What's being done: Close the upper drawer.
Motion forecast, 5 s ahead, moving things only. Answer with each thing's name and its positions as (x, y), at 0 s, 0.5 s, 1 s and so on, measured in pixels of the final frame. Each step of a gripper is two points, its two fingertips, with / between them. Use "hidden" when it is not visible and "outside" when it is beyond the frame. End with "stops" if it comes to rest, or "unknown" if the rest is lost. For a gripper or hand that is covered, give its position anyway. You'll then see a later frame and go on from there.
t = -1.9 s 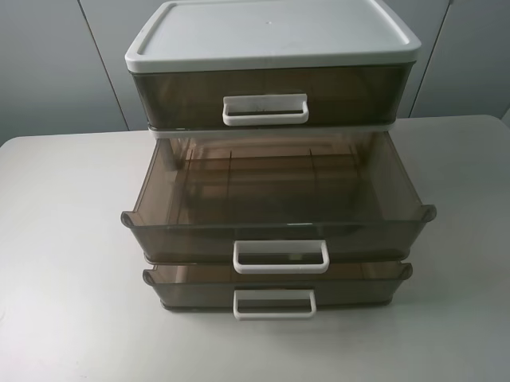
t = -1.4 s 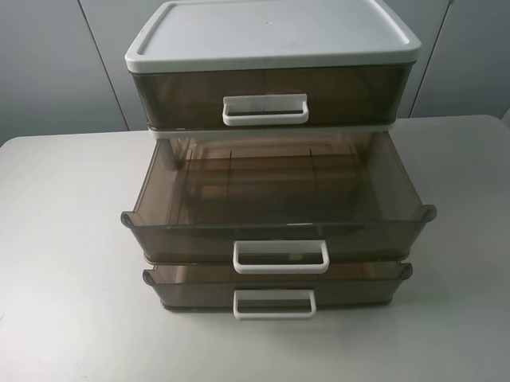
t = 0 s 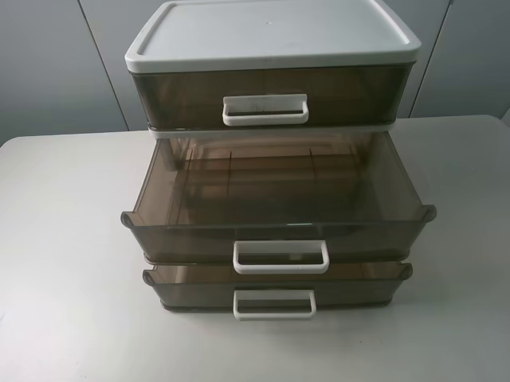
translucent brown drawer with white handle: (279, 199) (279, 199) (279, 199) (279, 199) (279, 199) (279, 199) (279, 198) (279, 197) (277, 188) (274, 178) (271, 168)
black robot gripper: outside outside outside outside outside (273, 226)/(265, 312) (269, 229)/(262, 311) (265, 232)/(259, 311) (252, 218)/(245, 294) (237, 201)/(228, 275) (222, 183)/(211, 255)

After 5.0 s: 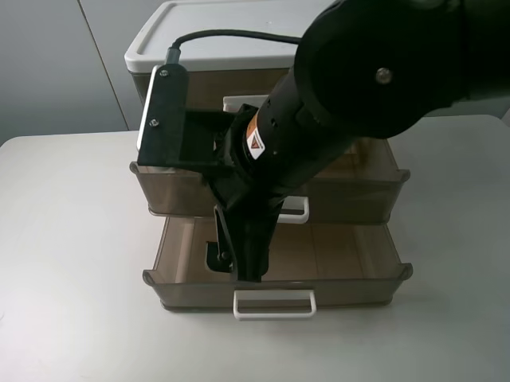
translucent brown drawer with white handle: (271, 168) (271, 168) (271, 168) (271, 167) (272, 163) (273, 159) (273, 154) (273, 149) stops
black robot gripper: (222, 183)/(211, 255) (239, 205)/(229, 281) (257, 227)/(247, 308) (269, 227)/(260, 309) (260, 212)/(251, 292) (263, 202)/(254, 281) (260, 187)/(251, 263) (254, 174)/(246, 248) (248, 170)/(240, 243) (244, 173)/(234, 247) (286, 166)/(268, 254)

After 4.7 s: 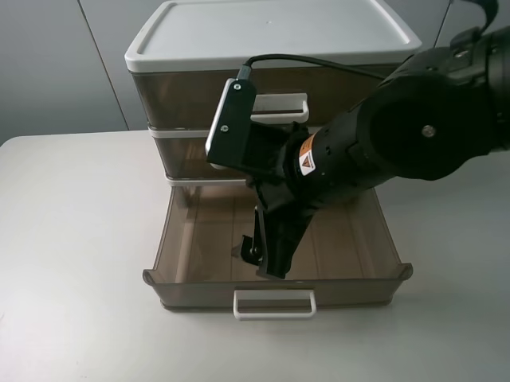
black robot gripper: (242, 176)/(232, 252) (321, 158)/(296, 256) (368, 148)/(334, 258) outside outside outside outside outside outside outside outside

